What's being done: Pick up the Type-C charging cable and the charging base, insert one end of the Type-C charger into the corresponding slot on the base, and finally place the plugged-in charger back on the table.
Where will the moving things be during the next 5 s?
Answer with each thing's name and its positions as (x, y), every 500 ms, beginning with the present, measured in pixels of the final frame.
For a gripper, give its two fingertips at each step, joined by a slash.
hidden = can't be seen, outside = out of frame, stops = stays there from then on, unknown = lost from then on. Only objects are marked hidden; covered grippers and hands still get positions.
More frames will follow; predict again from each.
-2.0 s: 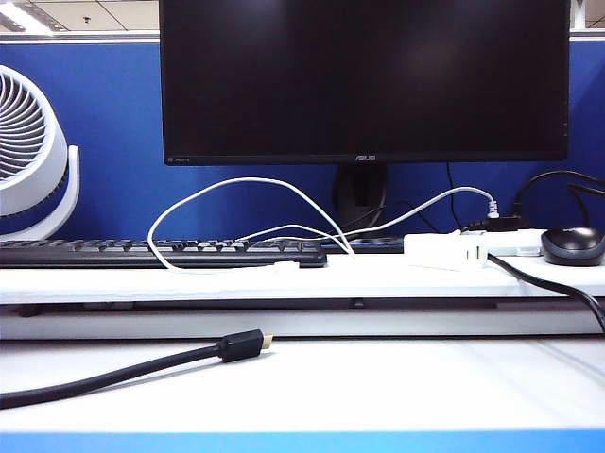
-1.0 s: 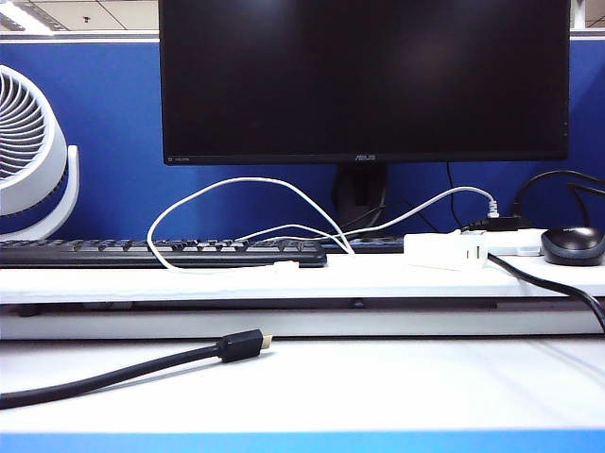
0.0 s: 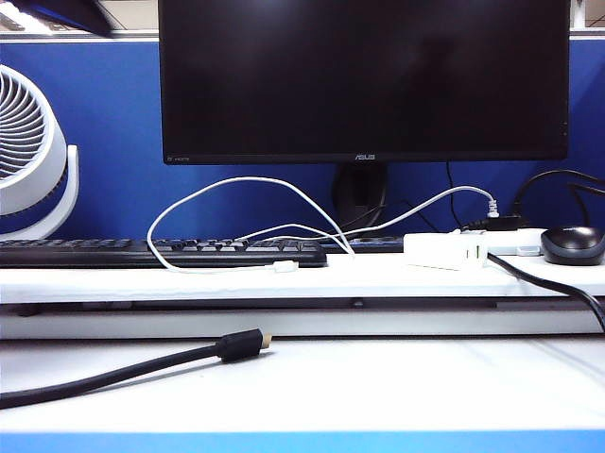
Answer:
robot's left gripper: (131, 42)/(133, 41) (222, 135)/(224, 135) (266, 208)/(280, 212) (281, 223)/(307, 224) (302, 225)/(329, 226) (291, 260)/(316, 263) (292, 272)/(315, 277) (292, 272)/(311, 277) (291, 272)/(309, 276) (295, 273)/(307, 276) (300, 273)/(303, 274)

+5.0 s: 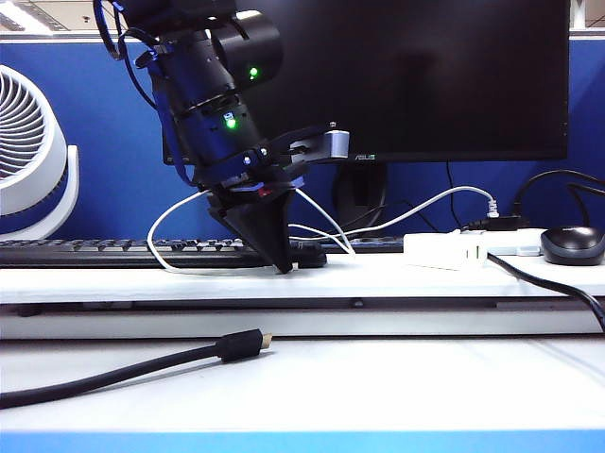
white Type-C cable: (250, 226) (269, 196) (289, 165) (294, 153) (293, 152) (294, 150) (318, 137) (351, 120) (356, 112) (356, 107) (356, 107)
white charging base: (445, 251) (445, 251) (445, 251) (445, 251) (445, 251) (427, 174) hidden hidden hidden hidden hidden
robot's left gripper: (300, 273)/(303, 274) (336, 195)/(339, 194) (375, 22)/(378, 18) outside outside outside outside outside outside stops
robot's right gripper: outside outside (519, 44)/(522, 45) (456, 136)/(458, 137) (417, 232)/(462, 233) (406, 161)/(430, 164) outside outside outside outside outside

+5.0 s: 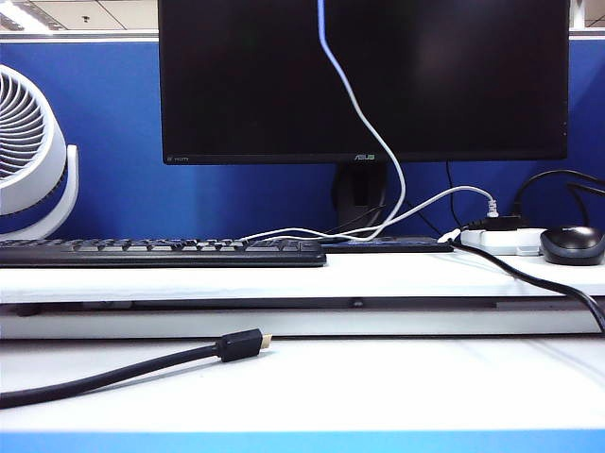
white Type-C cable: (356, 107) (356, 107) (357, 107) (358, 107) (359, 107) (362, 107) (369, 112) (366, 114) (363, 123) (364, 124) (371, 119)

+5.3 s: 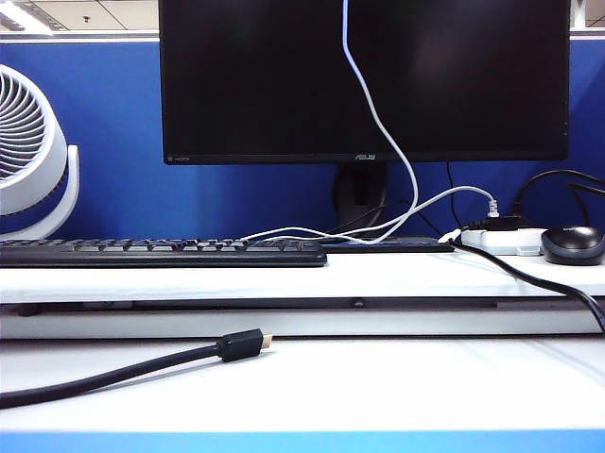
white Type-C cable: (375, 116) (369, 117) (365, 118) (363, 119) (364, 120) (369, 125) (368, 129) (365, 152) (420, 178) (448, 220) (423, 284)
white charging base: hidden hidden hidden hidden hidden hidden hidden hidden (403, 52) (396, 119) (368, 225)
robot's right gripper: outside outside outside outside outside outside outside outside outside/(406, 6) (381, 127)/(407, 140) (352, 245)/(379, 250)

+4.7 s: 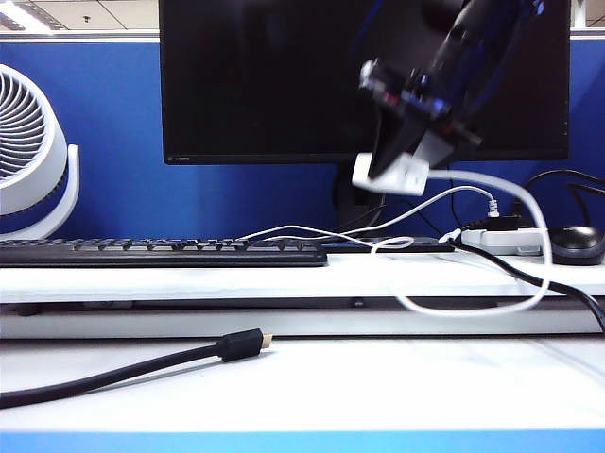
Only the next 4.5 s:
white Type-C cable: (438, 245) (423, 286) (422, 292) stops
white charging base: (390, 174) (367, 232) (365, 247) stops
robot's right gripper: (373, 176)/(400, 186) (353, 254)/(380, 258) (340, 226)/(382, 233) (394, 65)/(396, 65) outside outside outside outside outside outside

